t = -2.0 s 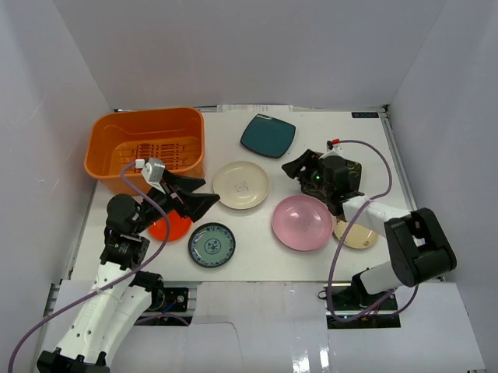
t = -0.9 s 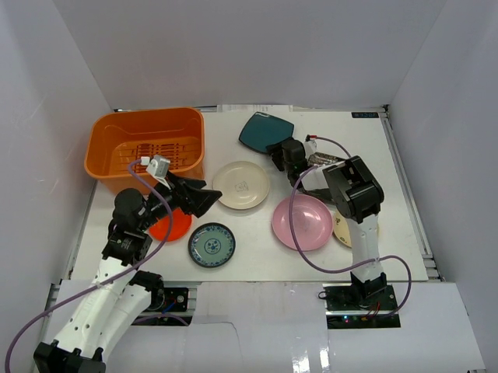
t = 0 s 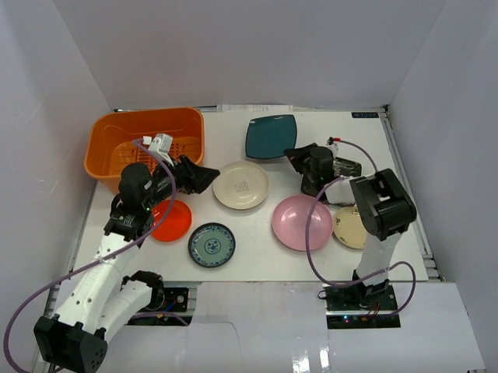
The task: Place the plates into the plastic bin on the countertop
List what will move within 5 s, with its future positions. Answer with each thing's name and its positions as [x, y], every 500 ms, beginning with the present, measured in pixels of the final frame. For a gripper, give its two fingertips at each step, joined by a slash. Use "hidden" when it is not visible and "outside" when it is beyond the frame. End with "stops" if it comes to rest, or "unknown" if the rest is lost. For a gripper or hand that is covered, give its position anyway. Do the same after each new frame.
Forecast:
teal square plate: [271, 137] [262, 148] [258, 151] [194, 125] [148, 134] [159, 155] [160, 157] [160, 158] hidden [157, 159] [157, 159]
black floral square plate: [331, 179] [331, 179] [331, 179] [331, 179] [331, 179] [331, 179] [331, 179] [331, 179] [324, 163] [303, 156] [278, 159]
robot's left gripper: [206, 169]/[219, 171] [221, 165]/[233, 162] [241, 159]/[241, 159] [216, 143]/[216, 143] [137, 147]/[137, 147] [140, 165]/[149, 145] [132, 157]/[142, 137] [143, 152]/[156, 133] [204, 140]/[219, 135] [255, 152]/[270, 149] [269, 160]/[269, 160]
robot's right gripper: [287, 149]/[287, 150] [287, 160]/[287, 161] [284, 170]/[284, 170] [286, 168]/[288, 173] [288, 185]/[296, 188] [296, 183]/[309, 187] [344, 172]/[360, 184] [350, 178]/[355, 185] [342, 176]/[342, 176] [326, 156]/[326, 156] [312, 166]/[314, 169]

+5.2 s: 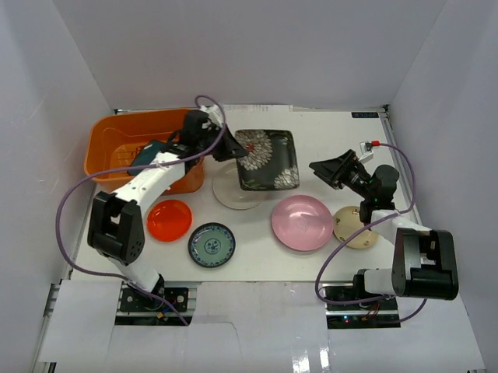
black floral square plate: [267, 160] [172, 127] [157, 155] [161, 161] stops
cream round plate: [241, 185] [241, 185] [241, 185] [241, 185] [241, 185] [241, 185] [238, 183] [236, 181] [203, 152] [152, 134] [162, 158]
robot's left gripper: [245, 152]/[246, 152] [135, 136]/[135, 136] [138, 160]/[140, 156] [131, 156]/[142, 137] [153, 151]/[167, 139] [225, 191]/[243, 191] [245, 200]/[262, 208] [259, 192]/[259, 192] [258, 133]/[258, 133] [178, 137]/[178, 137] [172, 146]/[192, 144]
robot's right gripper: [311, 164]/[315, 170] [300, 177]/[307, 180] [287, 189]/[298, 190] [282, 197]/[294, 197] [275, 220]/[291, 215] [274, 235]/[287, 229] [278, 228]/[289, 223] [285, 234]/[296, 229] [280, 241]/[298, 233] [278, 242]/[295, 233] [275, 237]/[282, 232]

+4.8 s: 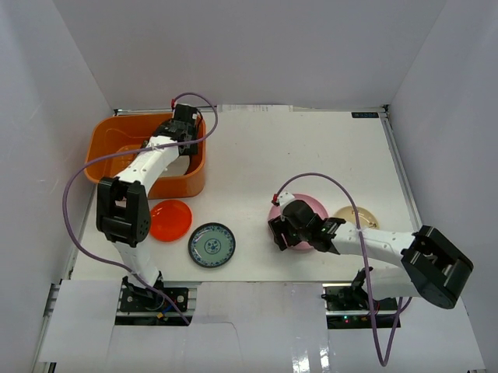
pink round plate: [299, 221] [300, 221] [300, 221] [290, 202] [244, 154] [160, 149] [160, 157] stops
small tan plate: [356, 227] [356, 227] [356, 227] [356, 227] [356, 227] [356, 227] [356, 227] [356, 227] [356, 227] [339, 217] [317, 210]
robot's left gripper: [172, 151]/[187, 151] [197, 148]/[216, 145] [257, 210]/[273, 212] [273, 211]/[273, 211] [178, 127]/[178, 127] [135, 163]/[135, 163] [132, 154]/[150, 138] [198, 194]/[217, 193] [193, 222]/[211, 217] [187, 240]/[207, 229] [180, 255]/[200, 242]
robot's right gripper: [275, 240]/[289, 231] [268, 241]/[284, 229] [294, 210]/[300, 208] [302, 215]/[308, 214] [288, 225]/[295, 222] [274, 237]/[284, 231] [267, 234]/[282, 228] [330, 198]/[350, 207] [384, 214]/[398, 237] [357, 217]/[361, 225] [336, 216]/[336, 216]

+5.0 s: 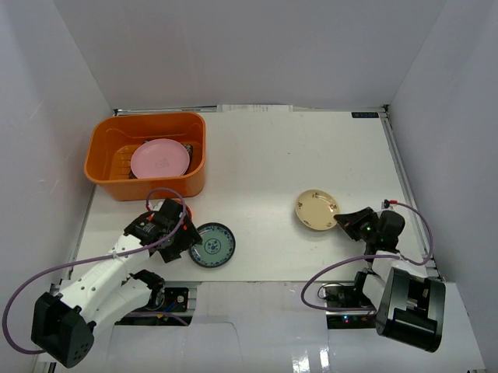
black floral square plate: [161, 162] [161, 162] [161, 162] [161, 162] [161, 162] [161, 162] [161, 162] hidden [172, 162] stops
pink round plate: [160, 159] [160, 159] [160, 159] [160, 159] [160, 159] [160, 159] [160, 159] [162, 160] [172, 162] stops
blue patterned plate: [212, 245] [216, 239] [229, 210] [176, 150] [156, 148] [160, 159] [161, 159] hidden hidden hidden hidden
small tan plate: [317, 210] [301, 208] [297, 207] [279, 200] [238, 175] [194, 148] [163, 151] [164, 156] [171, 158] stops
robot's left gripper: [180, 255]/[200, 243] [196, 249]/[198, 248] [208, 215]/[209, 215] [168, 141]/[168, 141] [140, 158]/[141, 157] [135, 154]/[149, 135] [166, 119]/[187, 114] [173, 146]/[194, 144] [173, 157]/[194, 156] [173, 165]/[196, 166] [168, 176]/[191, 177]
robot's right gripper: [336, 216]/[336, 216] [319, 209]/[319, 209] [316, 206]/[316, 206] [308, 193]/[308, 193] [256, 168]/[256, 168] [211, 137]/[211, 137] [178, 135]/[178, 135] [167, 146]/[178, 142] [200, 168]/[214, 163] [206, 218]/[220, 216] [183, 220]/[186, 220]

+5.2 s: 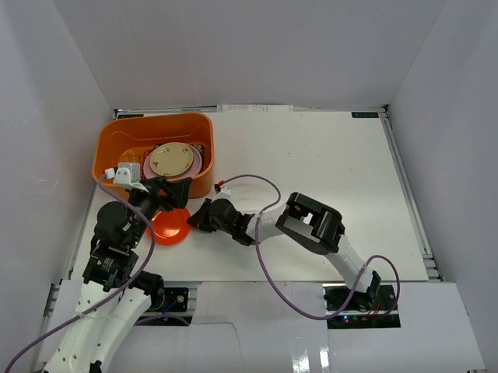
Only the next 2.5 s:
small orange plate: [169, 224] [173, 190] [160, 148] [158, 146] [161, 149] [161, 150]
robot's left gripper: [166, 175]/[190, 177] [149, 164]/[173, 162] [137, 167]/[160, 163] [137, 168]/[161, 162] [141, 168]/[165, 160] [170, 176]/[192, 175]
robot's right gripper: [188, 220]/[188, 220] [210, 207]/[210, 207] [179, 137]/[179, 137] [175, 144]/[181, 143] [180, 138]/[196, 134] [262, 182]/[284, 175]

